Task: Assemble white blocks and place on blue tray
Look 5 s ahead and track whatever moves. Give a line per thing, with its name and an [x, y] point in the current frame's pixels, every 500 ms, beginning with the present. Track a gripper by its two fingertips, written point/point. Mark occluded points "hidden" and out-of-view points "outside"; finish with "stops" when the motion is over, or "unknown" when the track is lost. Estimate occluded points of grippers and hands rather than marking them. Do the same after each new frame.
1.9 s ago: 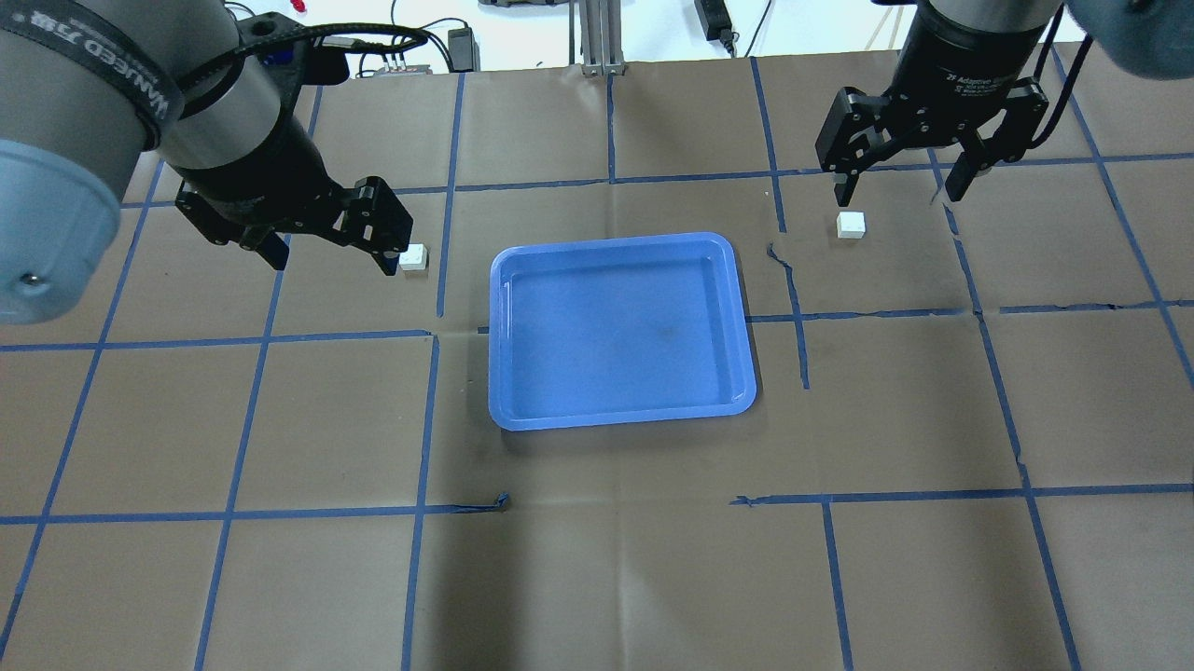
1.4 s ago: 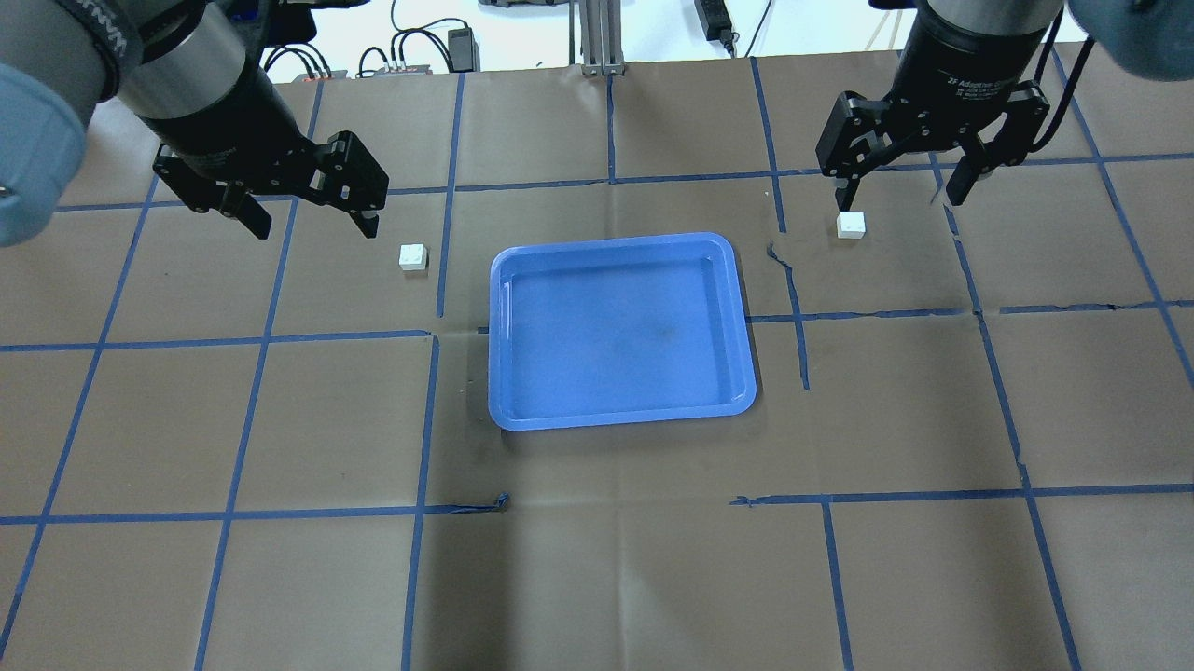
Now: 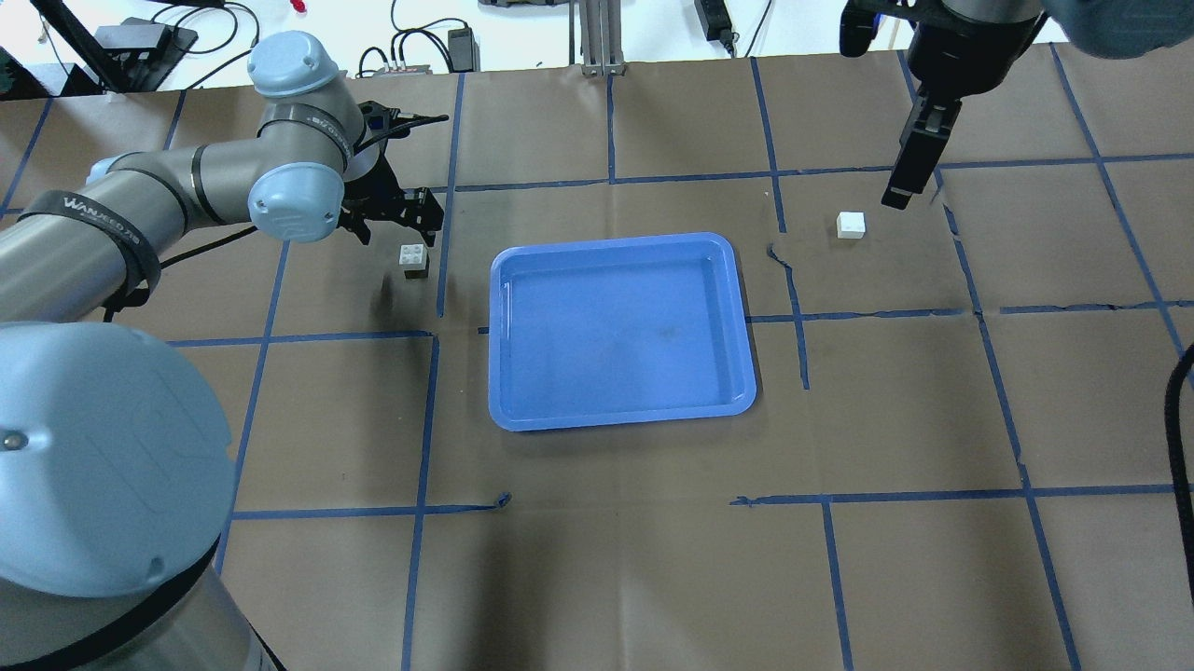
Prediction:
white block: [412, 257] [412, 257] [412, 252] [431, 240] [500, 237] [588, 306] [596, 346] stops
robot's left gripper: [369, 236]/[428, 237] [384, 255]/[431, 255] [399, 261]/[421, 261] [419, 241]/[438, 249] [505, 241]/[515, 259] [580, 303]/[581, 325] [589, 337]/[590, 360] [590, 337]/[593, 361] [590, 321]/[596, 366] [578, 280]/[590, 342] [511, 255]/[544, 322]
robot's right gripper: [890, 203]/[913, 144] [970, 161]/[960, 100] [971, 142]/[961, 84] [918, 179]/[908, 128] [877, 217]/[867, 168] [862, 240]/[854, 190] [854, 249]/[846, 200] [853, 253]/[845, 208] [849, 247]/[844, 214] [848, 245]/[843, 218] [848, 237]/[845, 217]

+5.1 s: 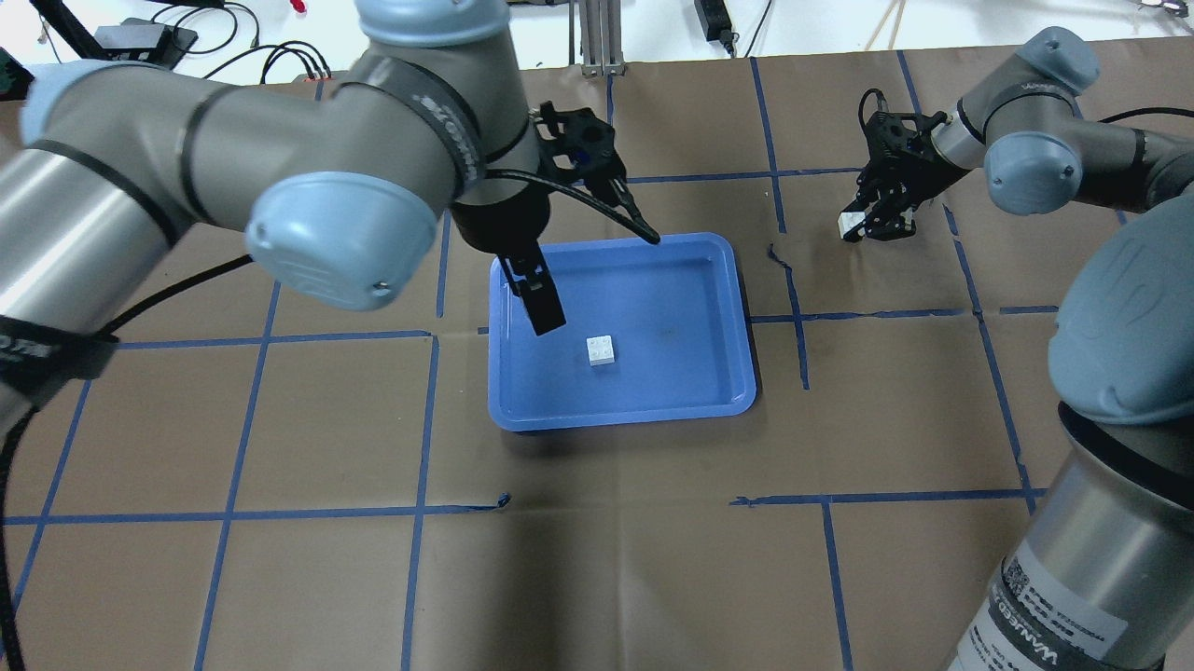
white block: [853, 224] [854, 185] [820, 187] [723, 237] [661, 284] [643, 324] [632, 338] [626, 345] stops
robot's left gripper: [482, 252]/[523, 317] [380, 249]/[468, 272] [337, 242]/[434, 241] [326, 240]/[424, 237] [325, 239]/[423, 236] stops
robot's right gripper: [849, 234]/[846, 214] [859, 196]/[857, 176] [802, 202]/[799, 180] [721, 253]/[718, 231] [646, 306]/[647, 282] [636, 338]/[638, 314] [625, 352]/[626, 329] [620, 359]/[620, 336] stops

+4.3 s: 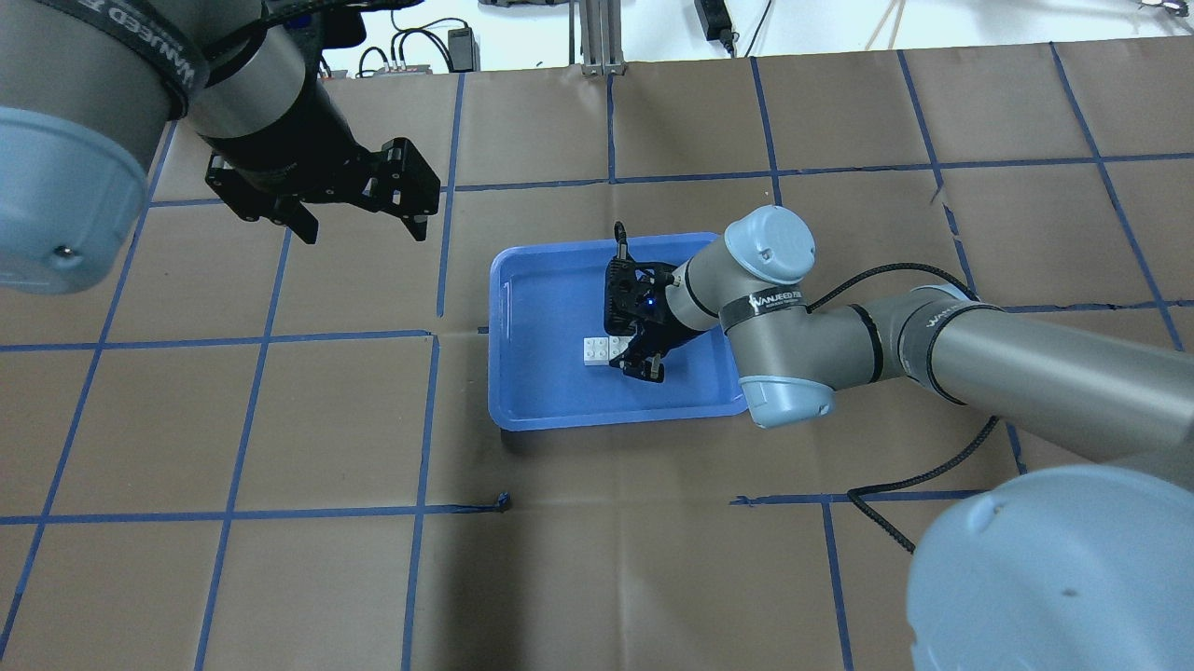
robot's right gripper: [616, 363]/[617, 340] [616, 364]/[617, 340] [616, 364]/[617, 339] [616, 369]/[618, 334] [618, 374]/[622, 315] [624, 356]/[631, 297] [670, 316]/[689, 261] [751, 251]/[808, 217] [831, 206]/[919, 194] [839, 190]/[944, 195] [834, 198]/[939, 203]

